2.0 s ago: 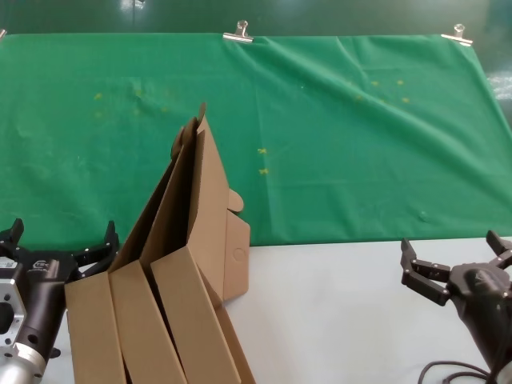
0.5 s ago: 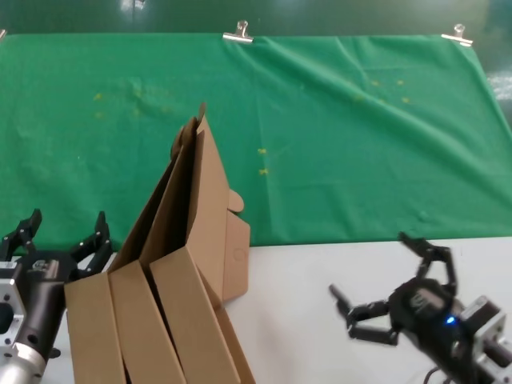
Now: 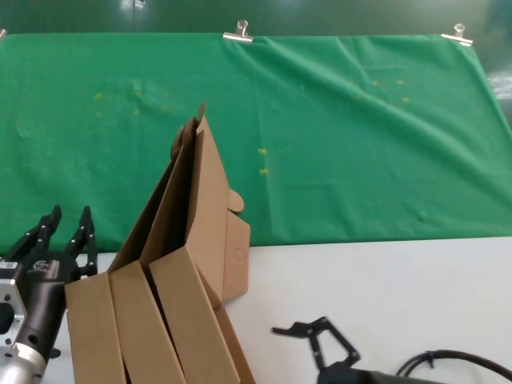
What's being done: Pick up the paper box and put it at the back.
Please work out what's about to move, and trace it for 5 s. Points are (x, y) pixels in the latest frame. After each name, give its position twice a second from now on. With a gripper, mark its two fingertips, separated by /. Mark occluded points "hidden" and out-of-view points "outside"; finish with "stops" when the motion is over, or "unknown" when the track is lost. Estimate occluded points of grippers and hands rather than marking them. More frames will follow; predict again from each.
brown cardboard box: (206, 272) (206, 272) (206, 272) (206, 272) (218, 268) (305, 183) (412, 152) (436, 84) (424, 70) (391, 94) (371, 106)
robot's left gripper: (68, 229)/(103, 230) (81, 228)/(92, 228) (83, 228)/(89, 228) (83, 228)/(89, 228) (84, 228)/(89, 228) (84, 228)/(89, 228) (84, 228)/(89, 228) (84, 228)/(89, 228) (84, 228)/(89, 228) (82, 228)/(90, 228) (70, 229)/(101, 230)
robot's right gripper: outside/(273, 333) outside/(243, 354) outside/(236, 369) outside outside (268, 322)/(270, 315) (332, 225)/(336, 220) (397, 167)/(399, 162) (435, 161)/(434, 156) (430, 193)/(430, 188) (393, 203)/(394, 198)

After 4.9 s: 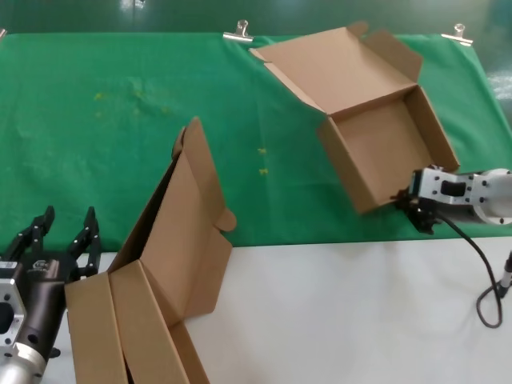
brown cardboard box: (365, 112) (395, 80) (401, 75) (379, 106) (371, 117) stops
robot's left gripper: (74, 229)/(98, 229) (56, 232)/(112, 234) (56, 232)/(112, 234) (37, 238)/(124, 241) stops
robot's right gripper: (395, 207)/(396, 202) (391, 180)/(393, 175) (387, 169)/(390, 164) (378, 173)/(386, 160) (354, 186)/(376, 152) (347, 192)/(399, 149) (350, 230)/(423, 193) (356, 237)/(432, 203) (366, 242)/(444, 213) (377, 245)/(456, 221) (387, 246)/(468, 228)

